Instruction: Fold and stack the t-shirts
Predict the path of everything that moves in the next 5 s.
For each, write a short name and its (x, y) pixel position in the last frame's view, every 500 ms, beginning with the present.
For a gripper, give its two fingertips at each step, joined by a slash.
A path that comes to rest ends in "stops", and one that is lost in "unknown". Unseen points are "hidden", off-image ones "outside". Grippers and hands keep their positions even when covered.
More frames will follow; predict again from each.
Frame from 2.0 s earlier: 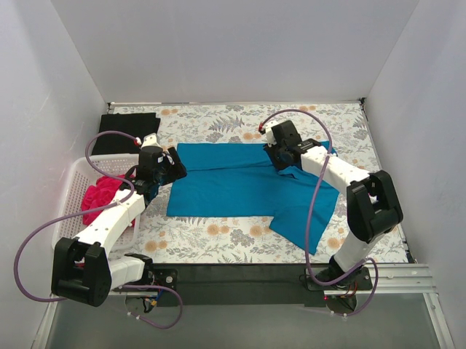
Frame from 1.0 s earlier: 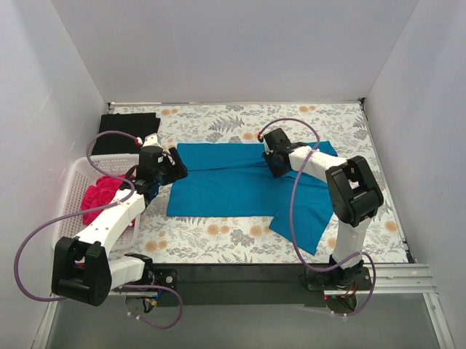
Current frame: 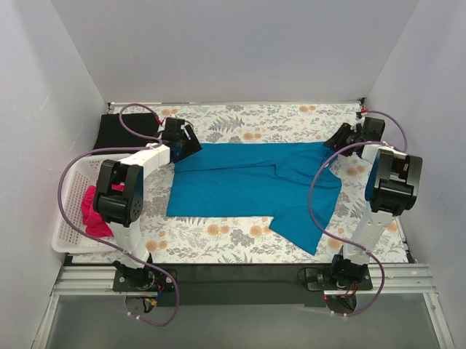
robot's left gripper: (184, 156)/(199, 148) (184, 158)/(198, 150) (183, 150)/(197, 142) (183, 150)/(196, 140) (183, 150)/(196, 140) (183, 150)/(196, 140) (183, 150)/(196, 140) (183, 150)/(196, 140) (183, 150)/(196, 140) (183, 150)/(198, 139) (183, 150)/(201, 138)
robot's right gripper: (324, 144)/(330, 147) (323, 144)/(326, 147) (327, 143)/(328, 144) (328, 140)/(330, 142) (326, 133)/(328, 135) (323, 138)/(325, 140) (323, 139)/(325, 140) (325, 141)/(325, 141) (329, 139)/(329, 139) (329, 140)/(330, 141) (331, 131)/(338, 135)

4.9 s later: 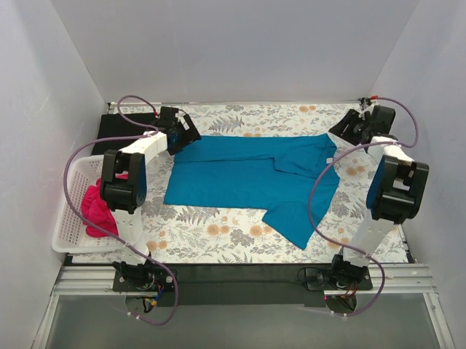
teal t-shirt: (257, 179) (257, 179) (257, 179) (257, 179) (257, 179) (257, 179) (257, 181) (258, 180) (259, 169) (259, 166) (259, 165)
robot's left gripper: (182, 149)/(200, 138) (162, 179)/(184, 167) (162, 202)/(177, 194) (165, 202)/(175, 198) (170, 199)/(171, 198) (169, 199)/(171, 198) (169, 201)/(171, 200) (167, 195)/(169, 194) (167, 181)/(168, 180) (169, 174)/(171, 173) (169, 174)/(173, 172)
robot's right gripper: (330, 130)/(338, 135) (312, 181)/(326, 185) (312, 195)/(327, 198) (312, 196)/(328, 200) (321, 199)/(335, 203) (321, 204)/(331, 207) (327, 207)/(327, 207) (330, 192)/(330, 192) (331, 167)/(331, 167) stops

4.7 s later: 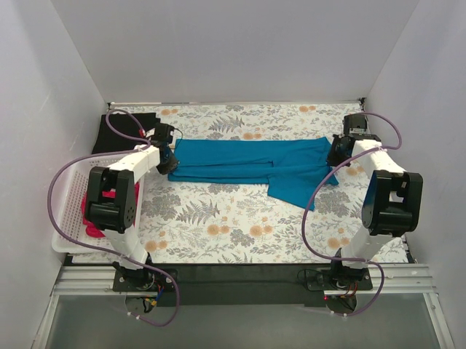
robot's left gripper: (170, 172)/(171, 171) (166, 175)/(175, 170) (167, 170)/(188, 160) (157, 191)/(179, 183) (158, 190)/(180, 182) (158, 189)/(180, 181) (159, 191)/(181, 183) (162, 192)/(183, 184) (182, 169)/(188, 166) (178, 176)/(182, 174) (175, 196)/(178, 195)
robot's right gripper: (329, 164)/(329, 164) (325, 164)/(332, 166) (307, 187)/(318, 189) (305, 203)/(313, 204) (308, 199)/(308, 199) (298, 134)/(298, 134) (301, 131)/(301, 131) (297, 134)/(306, 134) (312, 159)/(319, 160) (323, 178)/(328, 181) (337, 181)/(341, 185)

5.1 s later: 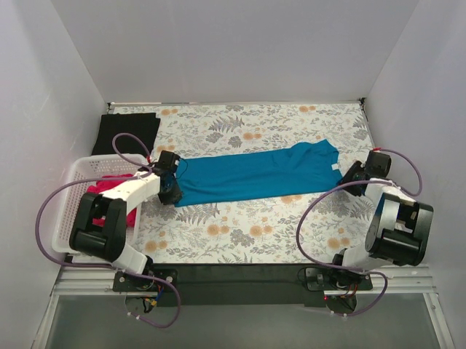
robot's left gripper: (173, 202)/(177, 201) (175, 195)/(182, 191) (181, 202)/(183, 201) (179, 202)/(185, 200) (170, 191)/(189, 183) (170, 197)/(188, 190) (170, 197)/(188, 189) (170, 197)/(188, 190) (170, 197)/(188, 190) (172, 198)/(191, 192) (179, 197)/(193, 192)
robot's right gripper: (338, 182)/(343, 186) (280, 163)/(286, 162) (256, 173)/(261, 172) (267, 168)/(273, 168) (280, 142)/(287, 141) (272, 154)/(278, 153) (272, 156)/(275, 156) (271, 155)/(271, 155) (264, 156)/(264, 156) (268, 160)/(275, 157) (313, 181)/(320, 183)

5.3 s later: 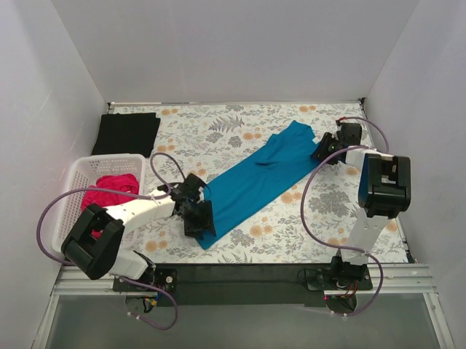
teal t-shirt: (256, 182) (250, 184) (250, 184) (254, 188) (258, 193) stops
robot's left gripper: (203, 238)/(215, 235) (216, 215)/(235, 212) (212, 201)/(222, 200) (237, 241)/(247, 241) (222, 200)/(238, 195) (222, 159)/(230, 154) (227, 150)/(234, 145) (231, 146)/(233, 145) (225, 149)/(227, 148) (221, 146)/(223, 145) (220, 146)/(221, 145)
robot's right gripper: (312, 156)/(317, 159) (291, 148)/(297, 150) (290, 156)/(294, 158) (273, 146)/(277, 148) (271, 140)/(279, 139) (275, 175)/(284, 174) (278, 181)/(288, 180) (278, 183)/(287, 182) (278, 183)/(287, 182) (277, 185)/(286, 183) (253, 179)/(259, 174)

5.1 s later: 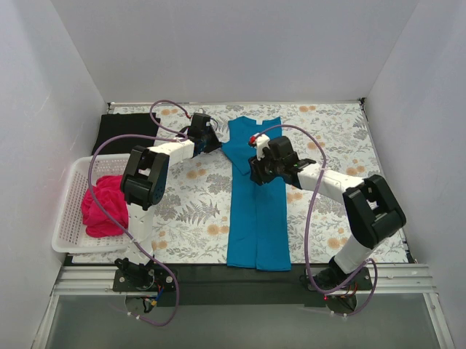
robot's left gripper: (220, 146)/(221, 145) (219, 146)/(220, 145) (219, 146)/(220, 145) (219, 145)/(220, 144) (219, 145)/(220, 144) (219, 143)/(221, 142) (224, 134)/(226, 134) (224, 137)/(225, 137) (230, 133)/(231, 132) (231, 135)/(233, 133) (235, 138)/(238, 136)
robot's right gripper: (251, 178)/(257, 173) (240, 173)/(244, 169) (241, 174)/(243, 171) (241, 174)/(244, 171) (243, 173)/(245, 171) (245, 171)/(245, 171) (247, 167)/(247, 167) (251, 164)/(251, 164) (254, 161)/(254, 161) (257, 159)/(257, 159) (258, 162)/(258, 162)

